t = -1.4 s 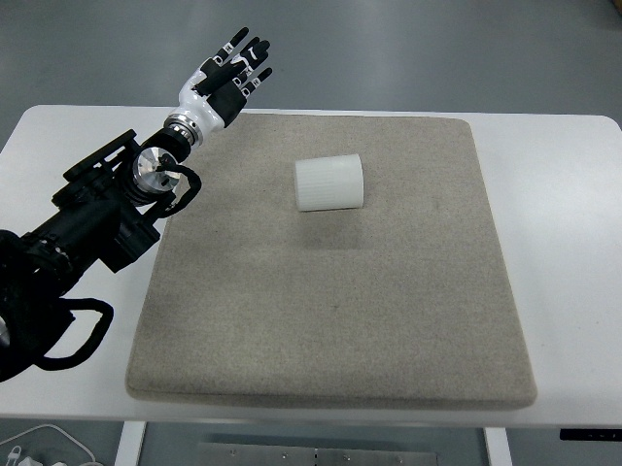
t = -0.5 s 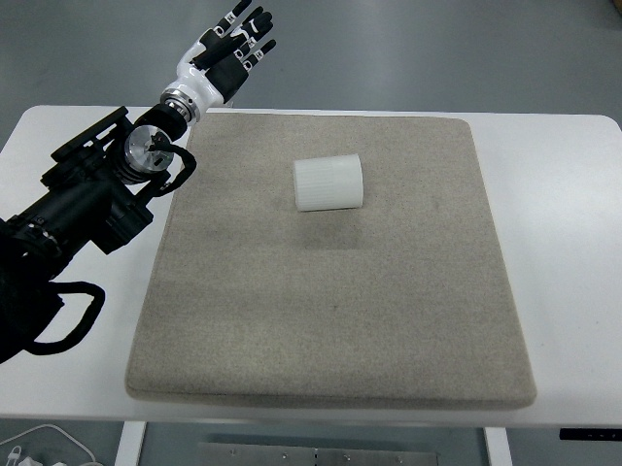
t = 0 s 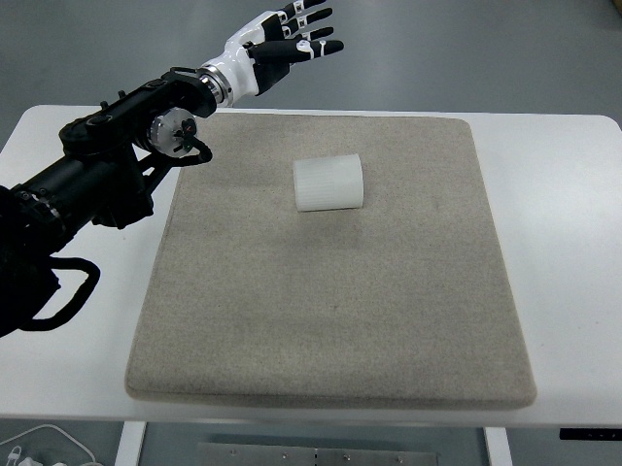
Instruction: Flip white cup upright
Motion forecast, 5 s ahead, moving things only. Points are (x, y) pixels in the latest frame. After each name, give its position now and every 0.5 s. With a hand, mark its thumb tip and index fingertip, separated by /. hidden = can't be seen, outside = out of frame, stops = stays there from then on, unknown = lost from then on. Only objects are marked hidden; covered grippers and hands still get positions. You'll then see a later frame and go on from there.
white cup: (329, 183) (329, 183) (329, 183) (329, 183) (329, 183) (328, 183) (325, 185) (325, 186) (336, 162) (341, 127) (332, 100)
black and white robot hand: (342, 46)/(325, 0) (333, 100)/(337, 47) (323, 154)/(349, 93) (321, 189)/(354, 128) (323, 204)/(356, 147) (327, 209)/(360, 153) (328, 214)/(362, 159) (328, 214)/(362, 163) (343, 188)/(371, 136) (352, 146)/(368, 91) (343, 113)/(346, 54)

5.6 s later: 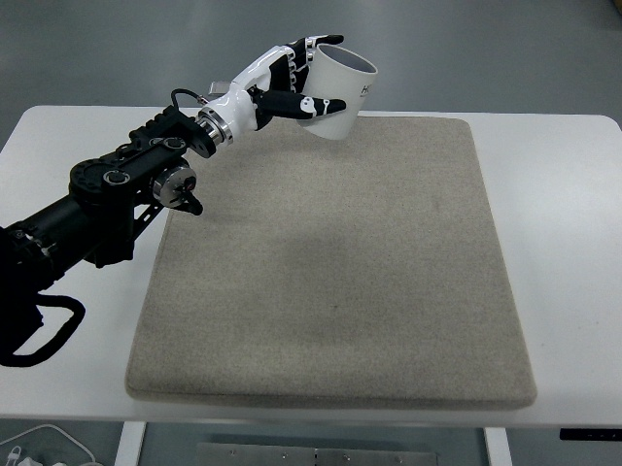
white cup: (337, 91) (327, 102) (330, 134) (327, 140) (315, 141) (311, 145) (312, 149) (302, 159) stops
black and white robot hand: (345, 105)/(342, 39) (335, 118)/(328, 48) (342, 151)/(335, 84) (340, 156)/(330, 92) (327, 154)/(315, 93) (323, 158)/(311, 98) (321, 163)/(308, 100) (324, 166)/(309, 99) (322, 157)/(307, 86) (319, 144)/(304, 70) (311, 104)/(290, 29)

